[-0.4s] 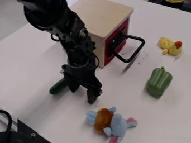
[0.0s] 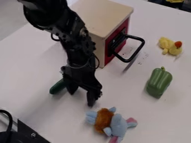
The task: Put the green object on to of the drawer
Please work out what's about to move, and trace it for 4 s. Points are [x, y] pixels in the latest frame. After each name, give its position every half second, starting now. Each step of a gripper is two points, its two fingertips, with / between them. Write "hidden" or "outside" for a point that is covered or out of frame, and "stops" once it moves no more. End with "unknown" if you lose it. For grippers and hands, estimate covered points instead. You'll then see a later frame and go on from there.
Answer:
green bell pepper: [159, 82] [159, 82] [159, 82] [159, 82] [163, 69] [157, 48] [109, 9] [93, 17] [90, 14]
black robot gripper: [72, 94]/[90, 106] [95, 90]/[115, 102] [118, 86]/[139, 98] [141, 82]/[163, 94] [150, 68]/[172, 80] [145, 48]/[166, 59] [99, 11]/[119, 19] [83, 21]/[102, 27] [81, 20]/[99, 24]

